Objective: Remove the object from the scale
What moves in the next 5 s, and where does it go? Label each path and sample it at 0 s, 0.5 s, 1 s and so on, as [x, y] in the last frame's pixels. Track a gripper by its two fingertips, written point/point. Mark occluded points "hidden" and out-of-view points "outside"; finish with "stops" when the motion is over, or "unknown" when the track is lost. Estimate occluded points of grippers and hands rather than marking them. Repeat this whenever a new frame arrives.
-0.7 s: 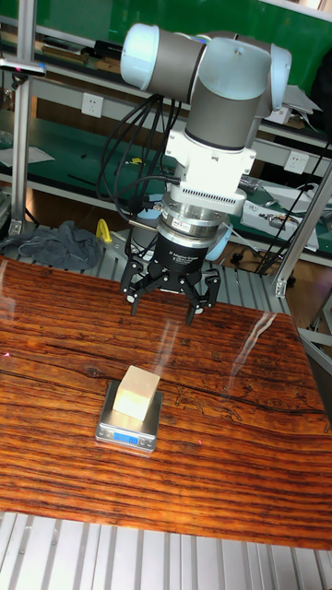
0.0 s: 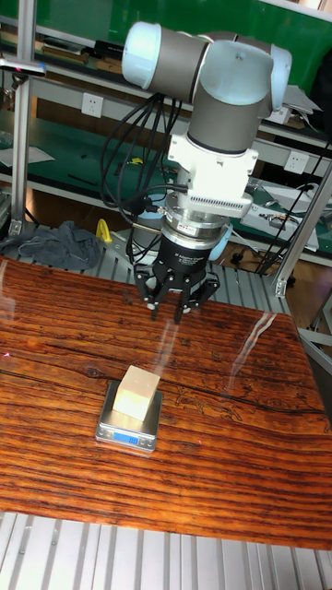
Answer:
black two-finger gripper: [154, 320]/[177, 323] [170, 320]/[181, 322] [179, 324]/[183, 325] [177, 328]/[181, 329] [174, 328]/[178, 329] [169, 331]/[173, 333] [161, 338]/[166, 340] [153, 354]/[160, 356] [145, 369]/[155, 371] [133, 368]/[163, 375] [121, 363]/[174, 376]

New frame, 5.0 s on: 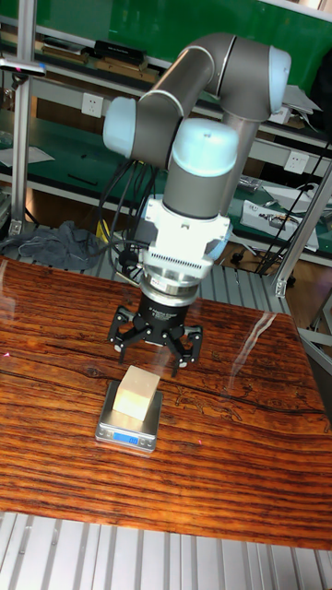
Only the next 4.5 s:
wooden cube: [136, 393] [136, 393] [136, 393] [137, 393] [141, 389] [157, 382] [192, 392] [201, 411] [209, 425] [213, 433]
black two-finger gripper: [121, 363]/[174, 376] [117, 374]/[168, 387] [114, 385]/[163, 397] [117, 389]/[159, 399] [122, 387]/[161, 395] [137, 380]/[176, 389] [173, 389]/[213, 398] [184, 405]/[223, 416] [188, 410]/[223, 419] [190, 413]/[224, 421]

